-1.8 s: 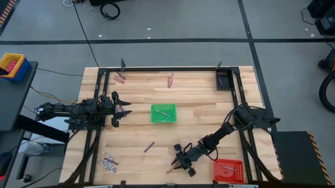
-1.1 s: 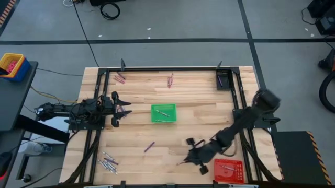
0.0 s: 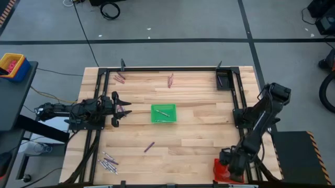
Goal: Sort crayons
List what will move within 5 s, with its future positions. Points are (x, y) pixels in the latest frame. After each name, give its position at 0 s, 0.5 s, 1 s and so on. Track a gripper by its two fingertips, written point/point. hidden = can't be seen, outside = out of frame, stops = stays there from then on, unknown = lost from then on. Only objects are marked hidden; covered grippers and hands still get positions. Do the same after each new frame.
purple crayon: (149, 147) (149, 147) (149, 147) (149, 147) (151, 147) (157, 148) hidden hidden hidden hidden hidden
robot's right gripper: (233, 174)/(233, 170) (188, 163)/(187, 158) (160, 159)/(157, 152) (151, 150)/(148, 143) (153, 147)/(152, 146) (159, 149)/(159, 148) (185, 118)/(186, 117) (223, 90)/(224, 90) (223, 79)/(224, 79) (220, 78)/(224, 78) (197, 80)/(200, 79)

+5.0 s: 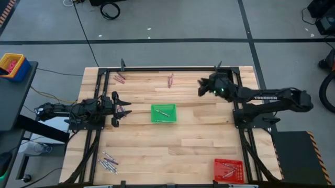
robot's left gripper: (131, 104)/(132, 111) (131, 104)/(132, 111) (130, 102)/(131, 109) (121, 95)/(121, 102) (120, 88)/(122, 95) (130, 89)/(133, 94) (129, 97)/(133, 100) (119, 103)/(124, 105) (121, 102)/(127, 103) (123, 106)/(129, 107) (126, 106)/(130, 107)
robot's right gripper: (197, 80)/(200, 79) (185, 115)/(185, 111) (184, 110)/(185, 105) (183, 108)/(183, 103) (185, 114)/(184, 109) (171, 117)/(172, 111) (174, 114)/(175, 108) stops

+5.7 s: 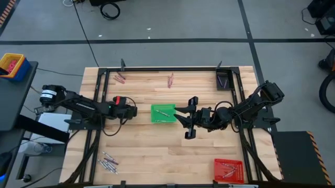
robot's left gripper: (127, 106)/(130, 107) (130, 109)/(132, 109) (136, 106)/(137, 107) (161, 107)/(161, 108) (163, 114)/(164, 115) (164, 110)/(165, 115) (126, 116)/(126, 122) (131, 117)/(129, 122) (128, 113)/(126, 118) (127, 115)/(126, 117) (134, 116)/(134, 116)
robot's right gripper: (174, 114)/(175, 108) (174, 114)/(175, 108) (174, 114)/(175, 108) (175, 115)/(175, 109) (177, 117)/(178, 111) (177, 116)/(179, 110) (177, 115)/(179, 109) (177, 115)/(179, 109) (177, 115)/(179, 109) (177, 115)/(179, 109) (185, 123)/(188, 117)

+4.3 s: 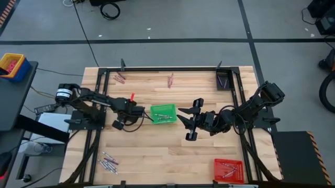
purple crayon: hidden hidden hidden (148, 125) (155, 121) (157, 121) (158, 122) (157, 122) (161, 113) (172, 92) hidden
robot's left gripper: (127, 115)/(125, 117) (130, 114)/(130, 115) (138, 122)/(138, 122) (148, 124)/(148, 125) (155, 120)/(155, 121) (156, 120)/(156, 121) (157, 121)/(157, 122) (158, 121)/(158, 122) (151, 114)/(151, 123) (141, 127)/(140, 136) (142, 129)/(140, 138)
robot's right gripper: (177, 115)/(179, 109) (180, 119)/(182, 113) (186, 127)/(188, 120) (173, 131)/(174, 124) (169, 141)/(169, 129) (160, 128)/(163, 116) (156, 125)/(157, 117) (156, 124)/(156, 122) (156, 121)/(156, 119) (185, 83)/(186, 83) (219, 76)/(220, 76)

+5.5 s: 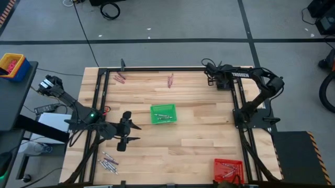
robot's left gripper: (141, 129)/(140, 138) (124, 128)/(124, 135) (110, 124)/(108, 130) (110, 122)/(108, 128) (111, 123)/(109, 128) (114, 125)/(114, 125) (128, 131)/(128, 131) (117, 121)/(116, 125) (117, 123)/(116, 127) (117, 124)/(117, 124) (127, 127)/(127, 128)
robot's right gripper: (222, 81)/(225, 81) (199, 72)/(205, 71) (172, 91)/(177, 87) (171, 92)/(176, 87) (171, 92)/(176, 88) (171, 93)/(176, 89) (173, 97)/(177, 92) stops

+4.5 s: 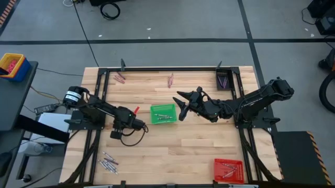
pink crayon: hidden hidden hidden (144, 111) (144, 111) hidden hidden hidden hidden hidden (228, 166)
robot's left gripper: (117, 124)/(117, 124) (127, 127)/(127, 128) (143, 117)/(143, 118) (145, 110)/(145, 111) (145, 110)/(145, 111) (144, 109)/(144, 115) (134, 119)/(133, 126) (133, 122)/(132, 129) (133, 121)/(133, 127) (131, 130)/(130, 136) (120, 150)/(118, 157)
robot's right gripper: (173, 97)/(177, 92) (172, 98)/(176, 93) (159, 120)/(159, 111) (142, 120)/(144, 110) (142, 115)/(144, 110) (144, 112)/(145, 110) (182, 134)/(183, 132) (221, 168)/(222, 166) (233, 174)/(233, 173) (225, 177)/(227, 175) (171, 121)/(172, 118)

